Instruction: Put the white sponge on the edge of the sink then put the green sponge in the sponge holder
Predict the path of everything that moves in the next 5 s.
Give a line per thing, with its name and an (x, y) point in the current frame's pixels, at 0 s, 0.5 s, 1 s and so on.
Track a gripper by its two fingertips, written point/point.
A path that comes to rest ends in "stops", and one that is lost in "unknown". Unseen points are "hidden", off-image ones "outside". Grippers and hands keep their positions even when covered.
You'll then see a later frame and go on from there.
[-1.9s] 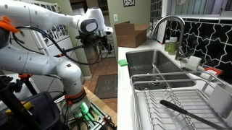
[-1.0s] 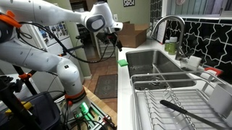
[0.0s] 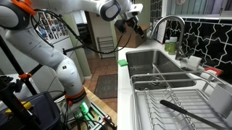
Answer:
gripper: (143, 38)/(138, 34) (149, 40)/(145, 34) (167, 48)/(166, 42) (172, 50)/(173, 43) (179, 51)/(183, 43) (186, 56)/(192, 48) (189, 60)/(194, 52) (191, 61)/(196, 55) (194, 61)/(196, 58) (196, 59)/(197, 58) (197, 57)/(197, 57)

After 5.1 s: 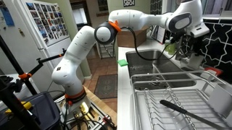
white sponge: (195, 61) (195, 56) (184, 50) (162, 53) (151, 56) (149, 56) (137, 61) (127, 66) (124, 70) (124, 72) (124, 73)
gripper: (197, 56)/(198, 56) (198, 50)/(199, 50) (188, 45)/(188, 44) (166, 49)/(167, 48) (156, 52)/(157, 52) (153, 52)/(153, 52) (139, 57)/(140, 57) (133, 63)/(133, 64) (130, 68)/(130, 68) (128, 69)/(128, 70) (130, 71)/(130, 71)

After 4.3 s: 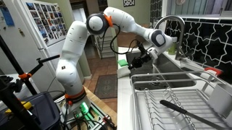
gripper: (129, 69)/(129, 69) (129, 70)/(129, 71) (130, 72)/(131, 72) (130, 68)/(134, 72) (131, 63)/(137, 67) (129, 61)/(135, 64) (127, 60)/(132, 63) (126, 62)/(131, 65) (126, 63)/(129, 65) (127, 64)/(127, 64) (127, 63)/(128, 64)

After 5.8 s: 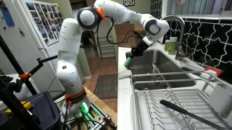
green sponge: (128, 62) (131, 61) (134, 60) (141, 59) (150, 57) (160, 56) (171, 54) (182, 52) (192, 50) (194, 52) (193, 56)
gripper: (130, 58)/(131, 58) (136, 54)/(137, 54) (137, 54)/(137, 55) (144, 55)/(145, 55) (163, 48)/(163, 48) (163, 48)/(163, 48) (177, 45)/(177, 45) (191, 42)/(191, 42) (191, 42)/(191, 42) (193, 44)/(193, 44) (192, 49)/(193, 48)

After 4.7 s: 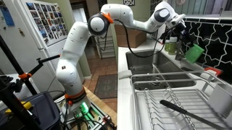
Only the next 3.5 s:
green sponge: (194, 54) (193, 58) (193, 60) (193, 62) stops
gripper: (193, 46)/(193, 46) (192, 51)/(192, 50) (191, 53)/(191, 53) (190, 55)/(190, 53) (191, 51)/(191, 48) (189, 38)/(187, 36) (165, 38)/(164, 37) (144, 42)/(145, 42)

